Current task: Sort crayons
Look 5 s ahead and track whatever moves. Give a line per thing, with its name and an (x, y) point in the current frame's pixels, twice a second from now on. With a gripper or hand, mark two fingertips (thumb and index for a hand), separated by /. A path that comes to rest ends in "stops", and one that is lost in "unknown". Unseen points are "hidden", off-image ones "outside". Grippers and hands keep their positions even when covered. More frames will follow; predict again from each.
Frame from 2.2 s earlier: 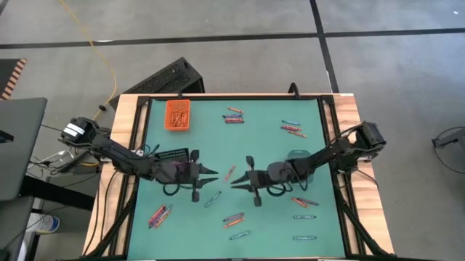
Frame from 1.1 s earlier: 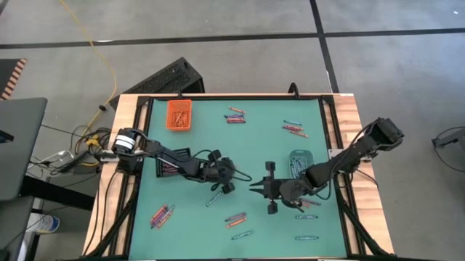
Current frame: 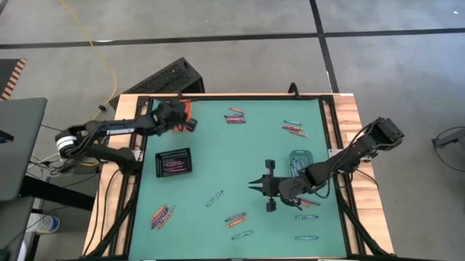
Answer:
orange crayon: (163, 220) (163, 220) (163, 220) (163, 220) (163, 220) (163, 220) hidden hidden hidden hidden (171, 228)
robot's left gripper: (186, 112)/(186, 112) (179, 109)/(181, 110) (184, 112)/(187, 114) (198, 156)/(198, 159) (179, 209)/(179, 214) (162, 215)/(163, 220) (161, 213)/(162, 217) (158, 209)/(159, 213) (162, 207)/(163, 211) (164, 204)/(165, 208) (166, 204)/(166, 205)

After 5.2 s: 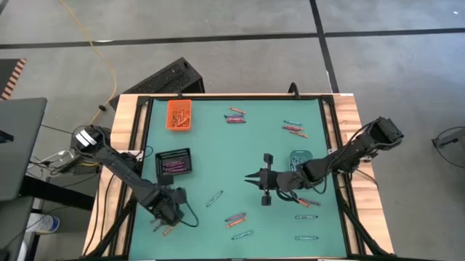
gloved human hand: outside outside outside outside outside outside (396, 151)/(394, 157) (384, 103)/(381, 108) (373, 56)/(369, 61) (355, 23)/(354, 28) outside
robot's left gripper: (174, 200)/(174, 201) (186, 141)/(186, 142) (178, 104)/(178, 104) (181, 107)/(182, 107) (175, 104)/(179, 106) (184, 151)/(186, 155) (172, 202)/(172, 208) (163, 208)/(163, 214) (162, 209)/(163, 215) (161, 206)/(162, 208) (183, 191)/(183, 192)

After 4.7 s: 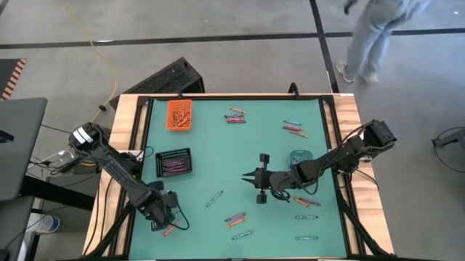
robot's left gripper: (165, 205)/(165, 206) (188, 175)/(188, 175) (183, 161)/(183, 162) (181, 160)/(182, 162) (188, 146)/(190, 149) (192, 152)/(193, 156) stops
robot's right gripper: (243, 178)/(243, 176) (243, 178)/(243, 176) (243, 179)/(244, 177) (243, 179)/(243, 177) (244, 167)/(244, 165) (246, 130)/(246, 130) (234, 114)/(236, 111) (237, 109)/(239, 106) (241, 113)/(242, 109) (244, 114)/(246, 110) (244, 116)/(245, 114)

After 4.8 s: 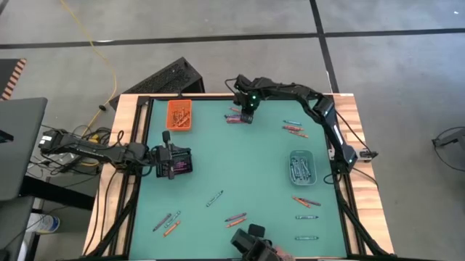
orange crayon: (237, 110) (237, 110) (237, 110) hidden (219, 146) (203, 168) (193, 172) (192, 172) (191, 171) (193, 165) hidden
robot's left gripper: (191, 151)/(192, 154) (191, 151)/(192, 155) (191, 154)/(191, 157) (190, 155)/(190, 158) (190, 153)/(190, 157) (191, 164)/(190, 168) (196, 167)/(195, 172) (196, 170)/(195, 175) (195, 173)/(194, 173) (199, 161)/(199, 162) (186, 114)/(187, 115)
robot's right gripper: (244, 117)/(245, 113) (244, 115)/(245, 115) (246, 110)/(246, 110) (241, 115)/(241, 115) (226, 148)/(226, 148) (210, 170)/(210, 170) (201, 173)/(201, 173) (201, 173)/(201, 173) (201, 172)/(201, 172) (206, 166)/(204, 161) (220, 166)/(220, 160)

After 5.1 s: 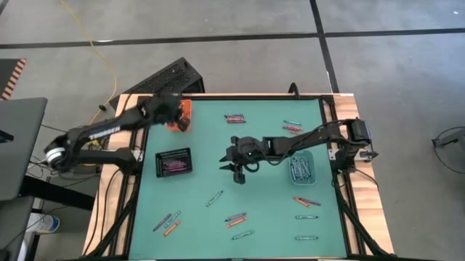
orange crayon: (299, 134) (299, 134) (299, 134) hidden (299, 134) (299, 134) (299, 134) hidden hidden (290, 133) (259, 142)
robot's left gripper: (183, 111)/(183, 111) (180, 113)/(181, 114) (178, 113)/(182, 116) (205, 162)/(205, 167) (203, 181)/(201, 186) (194, 177)/(192, 182) (192, 175)/(191, 181) (192, 176)/(190, 181) (192, 176)/(190, 181) (193, 175)/(191, 181) (196, 170)/(195, 176)
robot's right gripper: (220, 168)/(220, 162) (222, 173)/(221, 167) (228, 167)/(228, 161) (273, 138)/(274, 132) (288, 119)/(291, 115) (288, 121)/(289, 117) (290, 125)/(292, 121) (297, 138)/(299, 134) (301, 140)/(303, 136) (298, 136)/(298, 136) (260, 138)/(260, 138)

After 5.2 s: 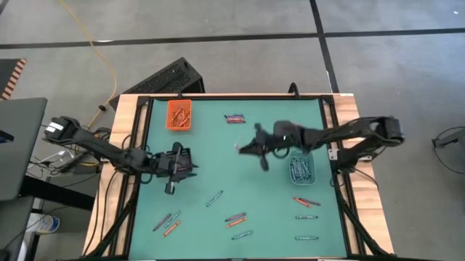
orange crayon: (238, 149) (228, 163) (218, 178) (214, 183) (214, 183) (214, 178) (213, 176) (208, 167) (203, 152) hidden hidden
robot's left gripper: (198, 167)/(197, 174) (213, 172)/(212, 178) (214, 178)/(213, 184) (210, 182)/(208, 188) (213, 180)/(211, 186) (213, 179)/(211, 185) (213, 177)/(213, 181) (214, 176)/(214, 176) (190, 127)/(191, 128) (180, 112)/(180, 112) (181, 111)/(182, 111)
robot's right gripper: (240, 151)/(240, 151) (217, 182)/(217, 182) (214, 185)/(214, 185) (214, 185)/(214, 185) (214, 185)/(214, 184) (213, 180)/(213, 180) (212, 178)/(212, 178) (213, 175)/(213, 170) (220, 170)/(220, 164) (219, 173)/(219, 167) (220, 177)/(219, 172)

